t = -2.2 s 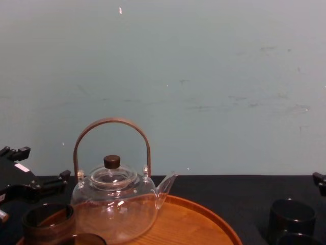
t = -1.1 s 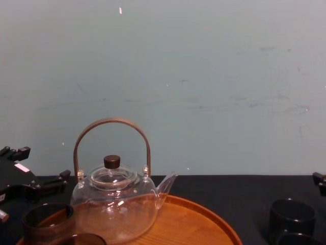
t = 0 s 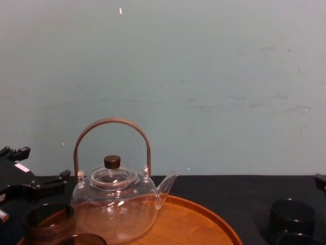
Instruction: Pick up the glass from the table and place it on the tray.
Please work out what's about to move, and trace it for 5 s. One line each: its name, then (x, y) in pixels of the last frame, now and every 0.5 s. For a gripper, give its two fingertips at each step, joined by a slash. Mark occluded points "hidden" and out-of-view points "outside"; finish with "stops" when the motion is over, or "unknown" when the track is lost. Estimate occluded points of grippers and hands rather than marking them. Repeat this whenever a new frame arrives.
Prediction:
dark tinted glass: (299, 241) (299, 241) (299, 241) (299, 241) (299, 241) (299, 241) (299, 241) (299, 241) (299, 241) (297, 241) (289, 238)
right gripper: (317, 180)/(325, 162) outside (323, 236)/(325, 216) outside outside outside outside outside outside outside (266, 244)/(304, 236)

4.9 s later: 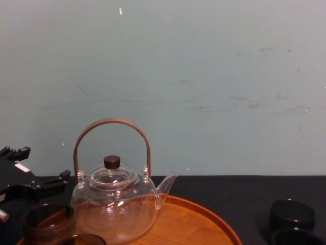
dark tinted glass: (297, 239) (258, 233) (207, 233) (183, 239) (177, 242) stops
right gripper: (274, 244)/(313, 239) (234, 239)/(271, 222) (182, 244)/(216, 224) (160, 244)/(194, 235) (155, 244)/(188, 242) (154, 244)/(191, 234) (173, 240)/(213, 205) (256, 217)/(297, 189) (308, 219)/(323, 196) (305, 220)/(320, 200) (289, 220)/(313, 201)

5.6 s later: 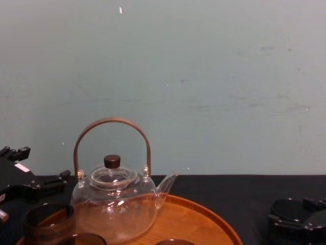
dark tinted glass: (292, 224) (292, 224) (292, 224) (284, 212) (258, 199) (221, 201) (206, 211) (205, 212) (204, 215) (205, 223) (205, 223)
right gripper: (270, 220)/(305, 204) (268, 219)/(303, 203) (269, 218)/(303, 203) (263, 205)/(296, 190) (237, 190)/(271, 173) (200, 194)/(233, 173) (185, 205)/(216, 183) (183, 206)/(215, 185) (183, 207)/(215, 186) (184, 202)/(218, 179) (200, 176)/(234, 155)

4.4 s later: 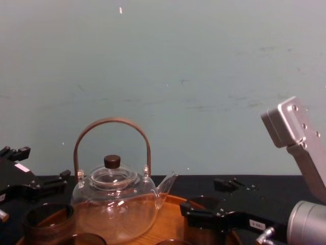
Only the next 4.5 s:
right gripper: (182, 208)/(216, 185) (193, 175)/(227, 154) (229, 180)/(262, 159) (265, 185)/(298, 165) (293, 189)/(325, 170) stops

